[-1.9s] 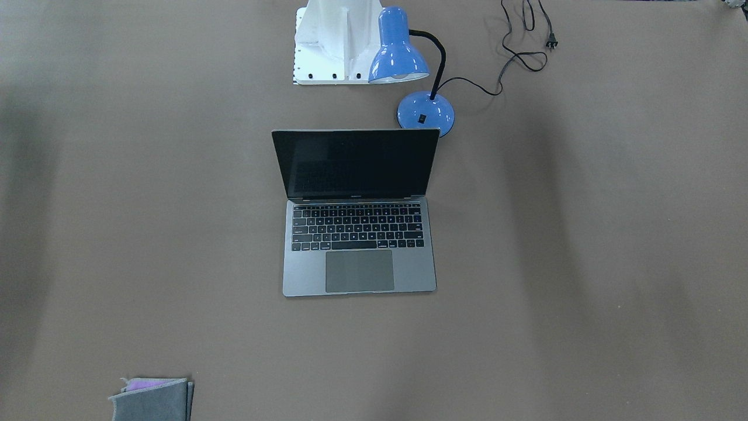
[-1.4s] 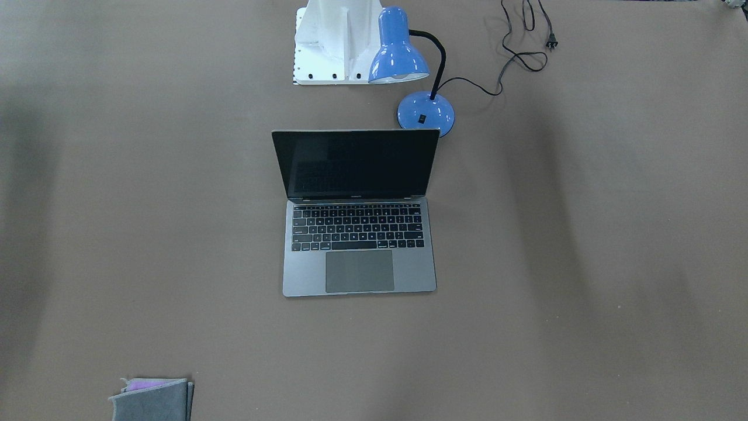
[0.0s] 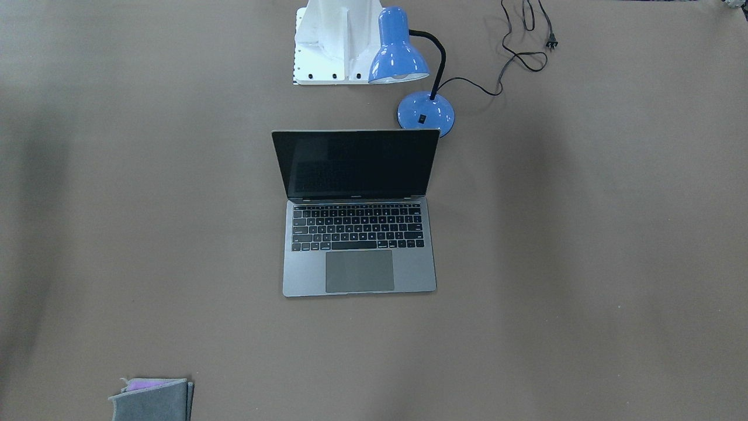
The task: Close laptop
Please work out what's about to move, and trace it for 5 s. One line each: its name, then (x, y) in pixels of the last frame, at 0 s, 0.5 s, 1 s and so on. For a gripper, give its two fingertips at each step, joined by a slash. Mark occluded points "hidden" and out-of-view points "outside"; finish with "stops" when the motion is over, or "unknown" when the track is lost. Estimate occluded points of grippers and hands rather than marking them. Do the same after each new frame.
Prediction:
silver laptop: (358, 212) (358, 212) (358, 212) (358, 212) (358, 212) (358, 212) (358, 212) (358, 212) (358, 217) (358, 223) (358, 232)
robot's left gripper: outside (746, 199)/(706, 202) (621, 177)/(584, 179) (545, 161)/(511, 163) (487, 153)/(479, 154) (457, 141)/(457, 141) (430, 129)/(430, 129) (421, 130)/(421, 130) (410, 132)/(410, 132) (394, 156)/(394, 156) (404, 199)/(404, 199)
robot's right gripper: outside outside (78, 176)/(33, 183) (154, 134)/(112, 143) (177, 128)/(158, 134) (197, 120)/(197, 120) (233, 113)/(233, 113) (274, 111)/(274, 111) (302, 134)/(302, 134) (299, 156)/(299, 156) (305, 194)/(305, 194)

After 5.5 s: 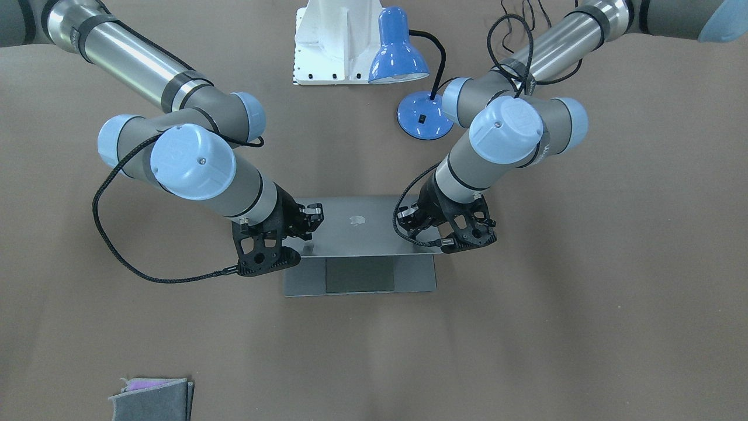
robot's left gripper: (409, 233)/(409, 233) (421, 261)/(421, 261) (429, 274)/(429, 274) (429, 273)/(429, 273) (425, 271)/(425, 271) (418, 269)/(418, 270) (494, 246)/(466, 253) (651, 235)/(607, 238) outside/(732, 207) outside outside
robot's right gripper: (311, 236)/(311, 236) (309, 264)/(309, 264) (311, 268)/(311, 268) (314, 273)/(314, 273) (308, 279)/(308, 279) (303, 280)/(299, 280) (214, 265)/(169, 275) (54, 266)/outside outside outside outside

